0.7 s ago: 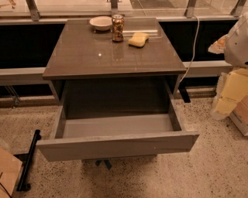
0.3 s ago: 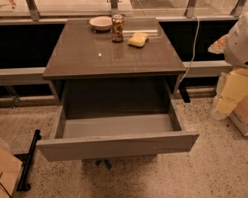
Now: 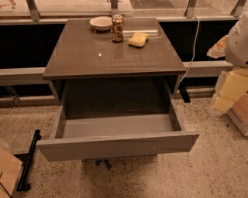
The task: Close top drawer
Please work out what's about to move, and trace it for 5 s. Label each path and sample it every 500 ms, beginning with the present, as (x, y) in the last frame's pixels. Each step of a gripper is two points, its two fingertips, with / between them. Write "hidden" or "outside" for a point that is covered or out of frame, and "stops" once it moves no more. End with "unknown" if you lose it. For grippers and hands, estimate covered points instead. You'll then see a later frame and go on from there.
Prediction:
grey wooden drawer: (117, 113) (117, 113) (117, 113) (117, 113) (117, 113) (117, 113) (117, 113) (117, 113) (117, 111) (117, 103) (116, 97)
robot gripper with yellow fingers: (208, 54)/(214, 113) (198, 85)/(201, 106) (192, 98)/(194, 105) (187, 108)/(189, 113) (178, 128)/(180, 133) (173, 139)/(174, 144) (170, 142)/(172, 146) (164, 145)/(165, 149) (159, 147)/(160, 151) (154, 144)/(155, 148) (150, 139)/(152, 143)

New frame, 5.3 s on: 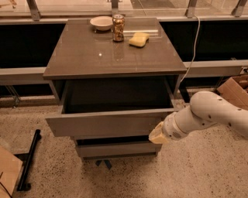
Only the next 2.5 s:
grey wooden drawer: (116, 97) (116, 95) (116, 90) (116, 87) (115, 85) (115, 84)
robot gripper with yellow fingers: (149, 137)/(151, 140) (140, 126)/(141, 129) (138, 120)/(139, 124) (135, 110)/(136, 114) (134, 108)/(135, 111) (134, 108)/(135, 112)

